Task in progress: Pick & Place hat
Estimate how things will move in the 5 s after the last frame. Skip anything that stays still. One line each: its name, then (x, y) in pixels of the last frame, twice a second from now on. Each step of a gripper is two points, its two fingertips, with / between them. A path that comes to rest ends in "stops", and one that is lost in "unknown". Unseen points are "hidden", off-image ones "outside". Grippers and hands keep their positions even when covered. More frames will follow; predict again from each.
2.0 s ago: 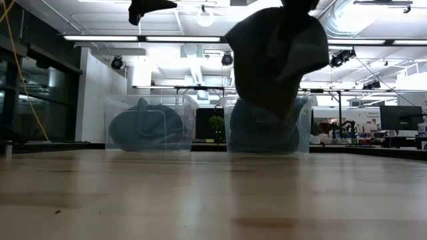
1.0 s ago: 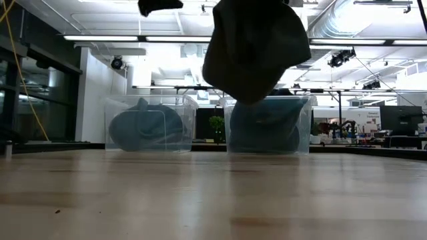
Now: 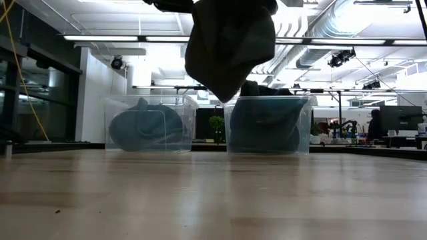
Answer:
dark baseball cap: (230, 43) (221, 45) (219, 44) (219, 45) (214, 52) (197, 58) (178, 64) (163, 75) (153, 97) (147, 111) (146, 112)
robot's left gripper: (195, 12)/(194, 5) (203, 23)/(204, 19) (198, 36)/(202, 36) (200, 38)/(200, 37) (194, 44)/(195, 43) (179, 33)/(180, 33) (155, 46)/(155, 46) (148, 65)/(148, 65) (144, 88)/(144, 88) (136, 93)/(137, 93) (137, 93)/(141, 93)
robot's right gripper: (239, 29)/(239, 29) (231, 31)/(231, 31) (229, 30)/(229, 30) (229, 30)/(229, 30) (229, 14)/(232, 19) outside outside outside stops

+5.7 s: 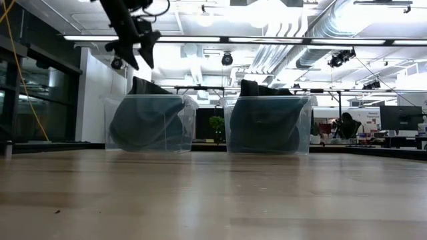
robot's left gripper: (138, 70)/(152, 69) (150, 42)/(155, 39) (160, 25)/(160, 25) (152, 5)/(152, 5) (137, 6)/(137, 6) (126, 11)/(126, 11) (102, 5)/(102, 5) (105, 23)/(105, 23) (109, 56)/(109, 56) stops
robot's right gripper: outside outside/(268, 0) outside/(269, 1) outside outside outside/(266, 5) outside outside outside outside (330, 8)/(324, 23)

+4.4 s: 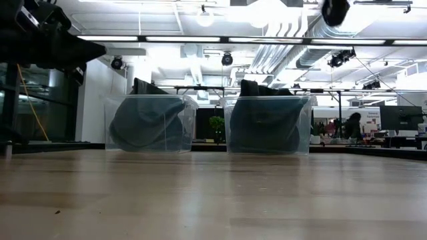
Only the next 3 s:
robot's right gripper: outside (328, 3)/(322, 19) outside/(336, 9) (344, 36)/(340, 42) (346, 52)/(343, 55) stops

